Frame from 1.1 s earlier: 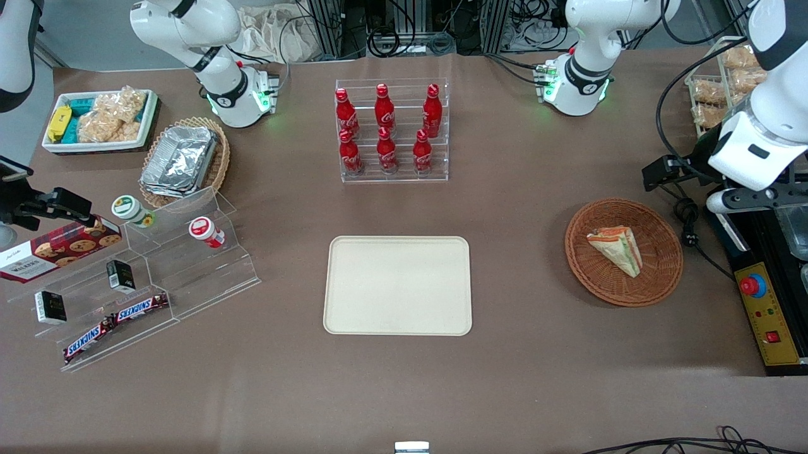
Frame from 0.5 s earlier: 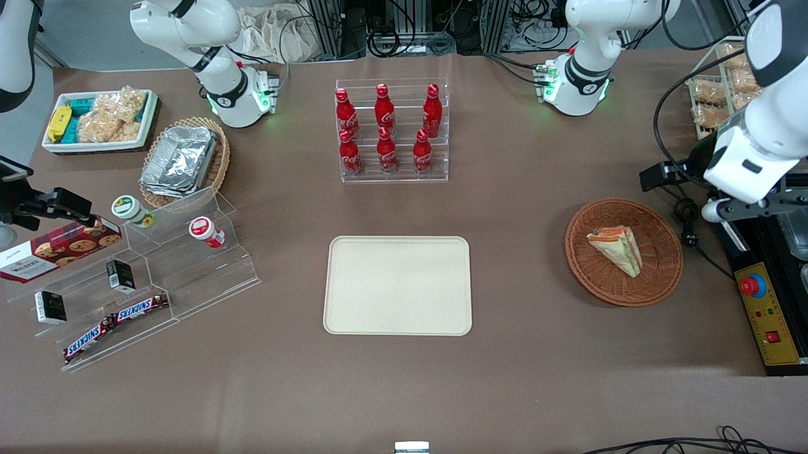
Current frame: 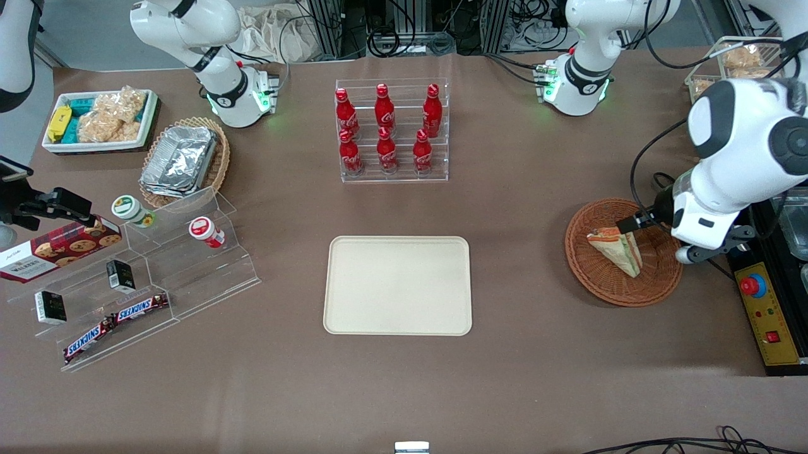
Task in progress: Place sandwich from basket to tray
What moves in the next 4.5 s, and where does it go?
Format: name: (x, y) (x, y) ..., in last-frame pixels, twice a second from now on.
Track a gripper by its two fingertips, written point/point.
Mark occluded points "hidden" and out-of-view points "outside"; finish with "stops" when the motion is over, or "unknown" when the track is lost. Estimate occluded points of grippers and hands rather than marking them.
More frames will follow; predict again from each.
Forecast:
wrapped triangular sandwich: (617, 248) (617, 248) (618, 248) (631, 244) (577, 239) (485, 252) (457, 271) (448, 270) stops
gripper: (623, 236)/(659, 220) (623, 254)/(649, 235) (609, 258)/(626, 242) (623, 246)/(633, 239) (567, 236)/(575, 234) (475, 242)/(483, 241) (450, 262)/(457, 263) (443, 275)/(474, 275) (507, 271)/(547, 264) (581, 230)/(625, 224)

